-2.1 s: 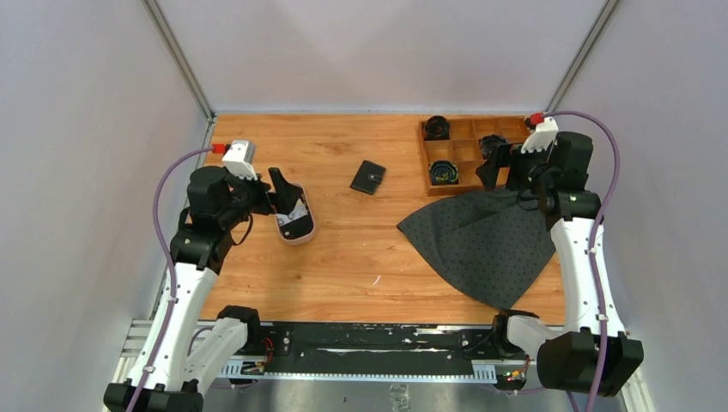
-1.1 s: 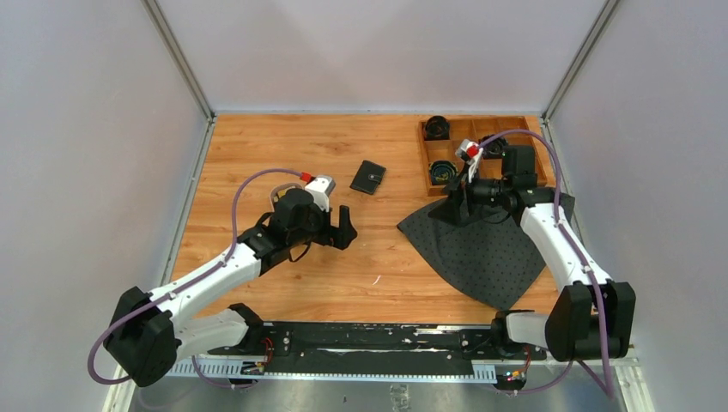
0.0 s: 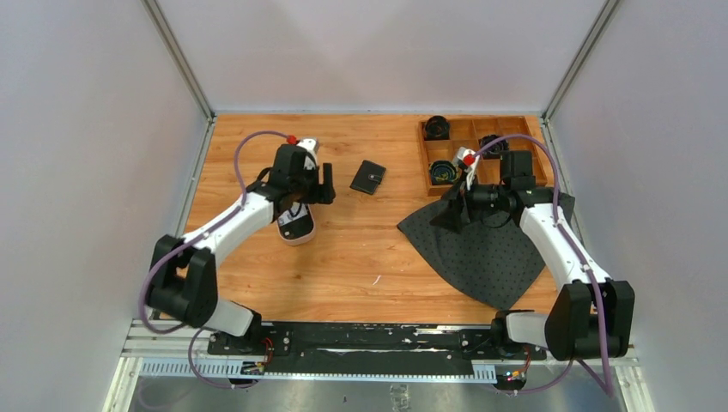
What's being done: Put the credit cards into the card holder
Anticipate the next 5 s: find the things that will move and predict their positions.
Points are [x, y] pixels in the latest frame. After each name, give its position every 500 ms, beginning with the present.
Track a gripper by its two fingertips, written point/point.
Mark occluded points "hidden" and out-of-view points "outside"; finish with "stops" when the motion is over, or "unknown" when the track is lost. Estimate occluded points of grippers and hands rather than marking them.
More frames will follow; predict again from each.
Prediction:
black card holder: [367, 178] [367, 178] [369, 179] [371, 193] [368, 235] [366, 259] [370, 262] [372, 262] [371, 263] [370, 265] [374, 268]
robot's left gripper: [310, 192]/[334, 193] [348, 175]/[366, 174] [356, 184]/[365, 182] [360, 194]/[360, 194] [356, 247]/[356, 247] [355, 264]/[355, 264] [359, 269]/[359, 269] [365, 270]/[365, 270] [364, 271]/[365, 271] [359, 275]/[359, 275] [353, 274]/[365, 273]
robot's right gripper: [430, 221]/[440, 199] [430, 221]/[441, 200] [430, 222]/[440, 202] [430, 224]/[439, 204] [420, 243]/[422, 221] [410, 265]/[407, 241] [402, 265]/[400, 242] [383, 274]/[382, 258] [379, 269]/[379, 261] [380, 264]/[380, 262] [383, 268]/[383, 265]

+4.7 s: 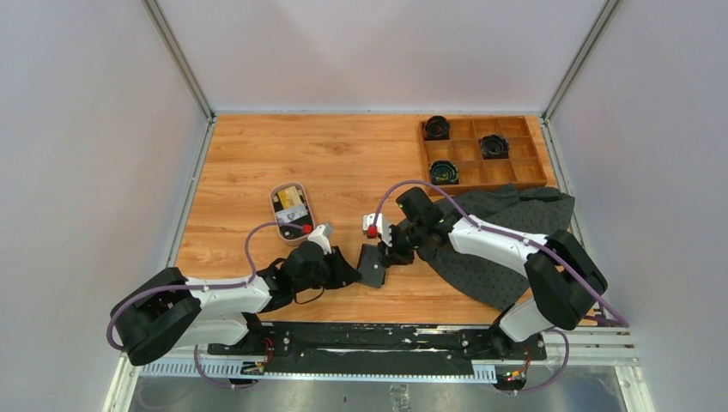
robot's left gripper: [357, 275]/[361, 275] [352, 268]/[367, 268] [341, 254]/[359, 259] [347, 263]/[365, 269] [349, 265]/[368, 272] [348, 268]/[367, 273] [352, 274]/[357, 275] [341, 265]/[353, 265] [342, 260]/[357, 262] [341, 261]/[357, 262] [354, 262]/[366, 263]
robot's right gripper: [382, 263]/[382, 261] [384, 267]/[384, 265] [386, 265]/[385, 263] [387, 263]/[387, 261] [387, 262]/[387, 260] [387, 262]/[387, 260] [388, 261]/[387, 259] [388, 262]/[388, 260] [382, 255]/[382, 253] [381, 252]/[380, 250] [398, 262]/[399, 253]

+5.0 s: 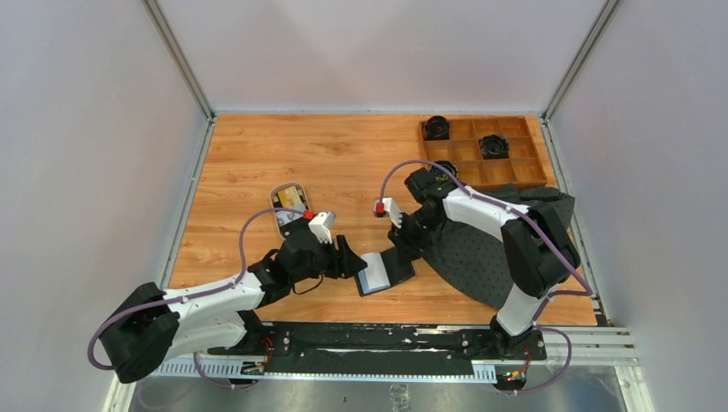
robot's left gripper: [355, 261]/[366, 263] [358, 262]/[370, 263] [353, 256]/[366, 258] [340, 257]/[361, 259] [345, 263]/[362, 264] [358, 264]/[369, 264] [365, 266]/[375, 266] [379, 263]/[385, 263] [389, 262]/[396, 261] [396, 261]/[402, 259] [395, 262]/[398, 262]
robot's right gripper: [399, 263]/[400, 252] [407, 248]/[410, 231] [397, 266]/[394, 252] [396, 273]/[396, 265] [397, 271]/[397, 267] [397, 272]/[397, 268] [397, 273]/[397, 269] [395, 271]/[395, 267] [399, 261]/[399, 256] [403, 251]/[404, 247] [398, 253]/[398, 253]

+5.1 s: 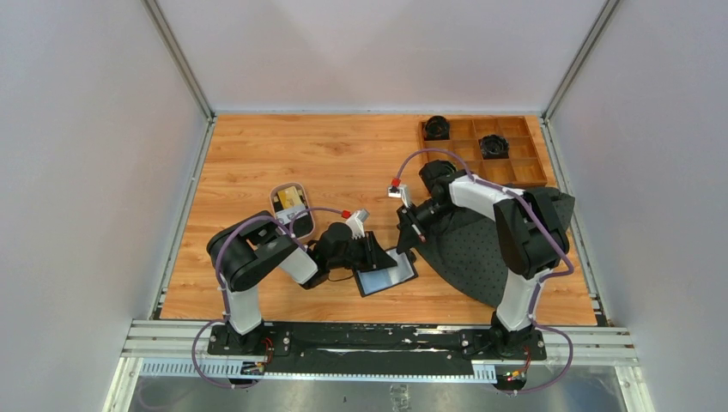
robot's left gripper: [394, 263]/[397, 263] [391, 257]/[395, 257] [372, 255]/[379, 256] [352, 246]/[366, 250] [321, 234]/[349, 241] [301, 215]/[332, 221] [284, 207]/[314, 205] [276, 197]/[299, 198] stops
robot's right gripper: [397, 252]/[397, 252] [401, 255]/[401, 255] [397, 253]/[397, 253] [396, 261]/[396, 261] [397, 254]/[397, 253] [401, 232]/[400, 219] [402, 240]/[403, 221] [398, 239]/[399, 222] stops

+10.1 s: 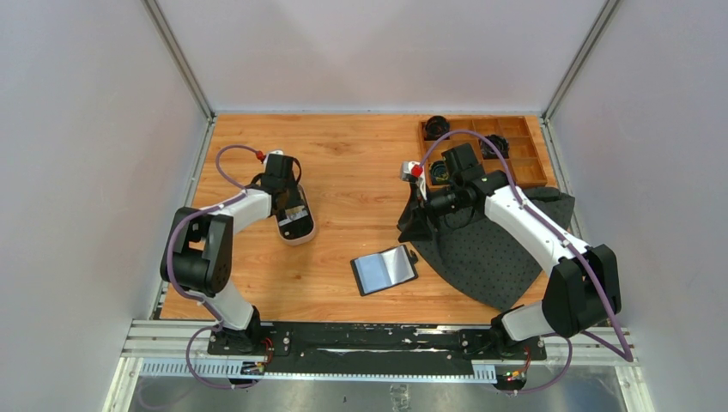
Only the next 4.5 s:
robot's left gripper: [281, 204]/[294, 201] [283, 208]/[295, 204] [286, 211]/[298, 207] [287, 211]/[301, 206] [290, 214]/[304, 211] [290, 219]/[304, 216] [292, 217]/[305, 214] [284, 207]/[300, 205] [275, 192]/[304, 189] [289, 218]/[316, 219]

